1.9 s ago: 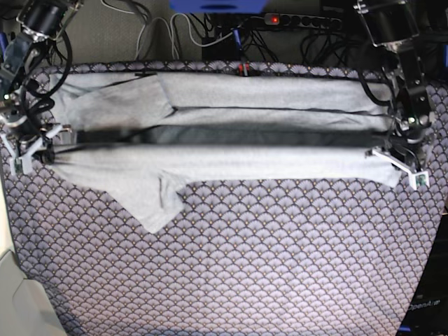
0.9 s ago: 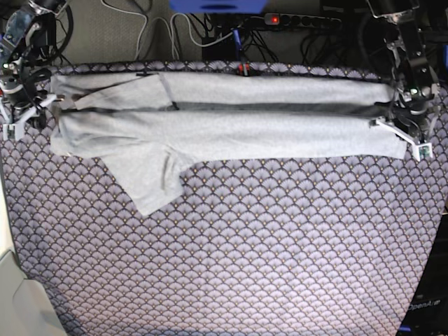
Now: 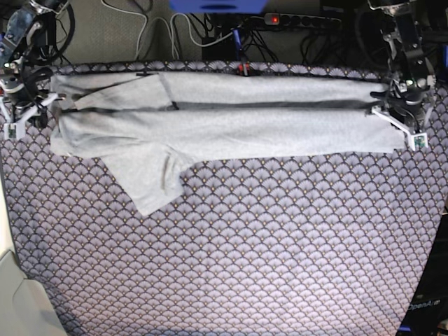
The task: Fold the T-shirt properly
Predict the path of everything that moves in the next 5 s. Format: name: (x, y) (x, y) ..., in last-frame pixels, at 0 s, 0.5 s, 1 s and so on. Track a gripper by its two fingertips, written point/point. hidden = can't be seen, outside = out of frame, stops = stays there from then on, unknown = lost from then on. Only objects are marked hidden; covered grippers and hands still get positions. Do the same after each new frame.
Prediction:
robot's left gripper: (397, 126)/(395, 127) (398, 124)/(366, 124) (412, 119)/(381, 122) (413, 119)/(383, 122) (413, 119)/(383, 122) (413, 119)/(382, 122) (412, 119)/(382, 122) (409, 119)/(379, 122) stops
robot's right gripper: (44, 125)/(43, 125) (29, 143)/(19, 142) (85, 181)/(74, 185) (114, 192)/(103, 197) (136, 193)/(126, 198) (145, 186)/(135, 191) (133, 191)/(124, 196) (136, 187)/(127, 192) (127, 195)/(118, 199) (131, 191)/(122, 194) (128, 181)/(126, 182)

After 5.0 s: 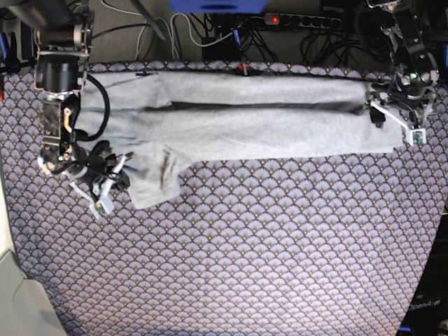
grey T-shirt: (212, 121) (213, 120) (213, 120) (213, 120) (213, 120) (213, 120) (216, 118) (218, 116) stops
robot's right gripper: (128, 182)/(127, 183) (126, 179)/(125, 180) (126, 174)/(116, 181) (128, 163)/(114, 172) (132, 161)/(120, 169) (132, 173)/(130, 175) (123, 152)/(122, 153) (111, 129)/(110, 130) (105, 125)/(103, 126) (106, 111)/(104, 112) (116, 97)/(102, 106)

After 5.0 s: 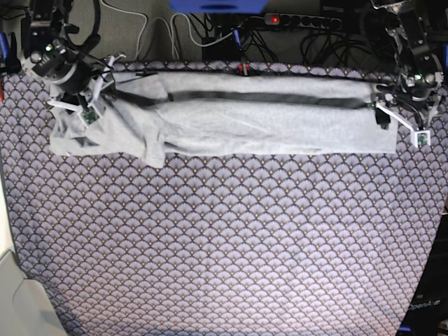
robot's left gripper: (412, 123)/(382, 126) (415, 125)/(385, 129) (419, 125)/(389, 129) (418, 125)/(388, 130) (418, 128)/(388, 133) (405, 130)/(376, 138) (402, 120)/(373, 127) (400, 119)/(372, 126) (395, 123)/(366, 128) (377, 126)/(373, 127) (377, 121)/(373, 122)
robot's right gripper: (116, 97)/(102, 106) (94, 100)/(76, 110) (73, 117)/(53, 121) (127, 127)/(107, 137) (88, 119)/(82, 120) (80, 123)/(74, 124) stops

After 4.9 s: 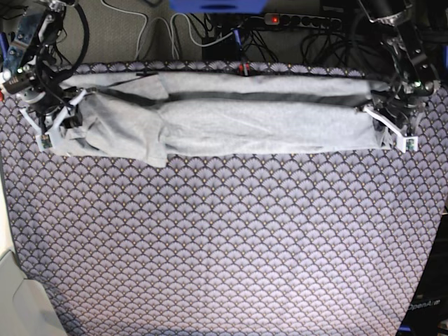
grey T-shirt: (219, 115) (220, 116) (213, 117) (195, 116) (181, 116) stops
robot's left gripper: (378, 126)/(375, 126) (384, 144)/(380, 144) (367, 151)/(363, 150) (309, 151)/(305, 151) (244, 152)/(240, 152) (221, 132)/(216, 131) (222, 135)/(210, 131) (224, 148)/(211, 145) (255, 140)/(255, 140) (303, 137)/(291, 137) (305, 134)/(289, 134)
robot's right gripper: (81, 123)/(75, 124) (81, 124)/(75, 125) (88, 118)/(83, 119) (88, 119)/(83, 120) (91, 120)/(86, 121) (94, 123)/(88, 124) (94, 123)/(88, 124) (93, 123)/(88, 124) (89, 124)/(84, 125) (66, 126)/(54, 128) (76, 124)/(57, 126)

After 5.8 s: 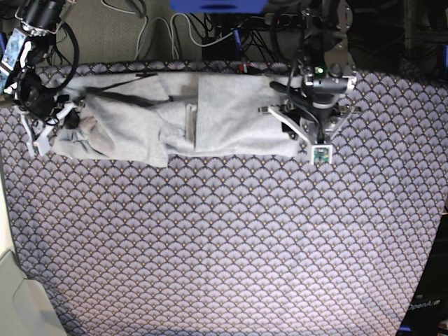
grey T-shirt: (178, 116) (186, 116) (194, 116) (208, 116) (225, 116) (232, 116) (235, 117) (239, 117) (242, 117) stops
robot's left gripper: (305, 135)/(289, 135) (324, 135)/(308, 136) (372, 131)/(358, 134) (384, 127)/(369, 130) (406, 131)/(392, 133) (429, 125)/(416, 129) (428, 125)/(415, 129) (429, 129)/(416, 133) (425, 127)/(411, 131) (419, 125)/(407, 128) (346, 88)/(345, 88)
robot's right gripper: (76, 123)/(74, 124) (75, 128)/(72, 128) (112, 117)/(109, 119) (155, 122)/(152, 124) (212, 111)/(209, 114) (241, 128)/(238, 131) (261, 128)/(259, 132) (288, 120)/(286, 123) (297, 111)/(285, 134) (266, 138)/(253, 160) (154, 176)/(153, 177)

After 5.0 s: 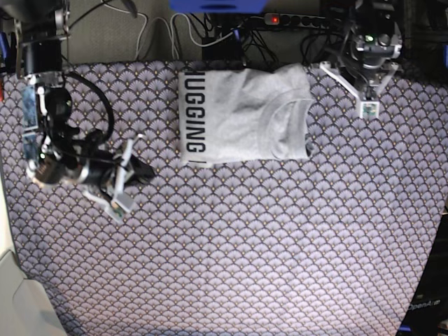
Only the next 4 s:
grey T-shirt: (244, 116) (244, 116) (244, 118) (237, 127) (234, 133) (235, 134) (233, 135) stops
robot's left gripper: (346, 88)/(345, 88) (297, 72)/(296, 72) (296, 85)/(296, 85) (284, 133)/(284, 133) (305, 136)/(305, 136) (301, 145)/(301, 145) (273, 173)/(273, 173) (253, 196)/(253, 196) (293, 209)/(293, 209)
robot's right gripper: (154, 176)/(153, 177) (151, 136)/(150, 137) (152, 125)/(151, 126) (154, 125)/(153, 126) (163, 164)/(162, 165) (174, 143)/(173, 144) (183, 109)/(183, 111) (201, 90)/(200, 91) (159, 127)/(158, 128)

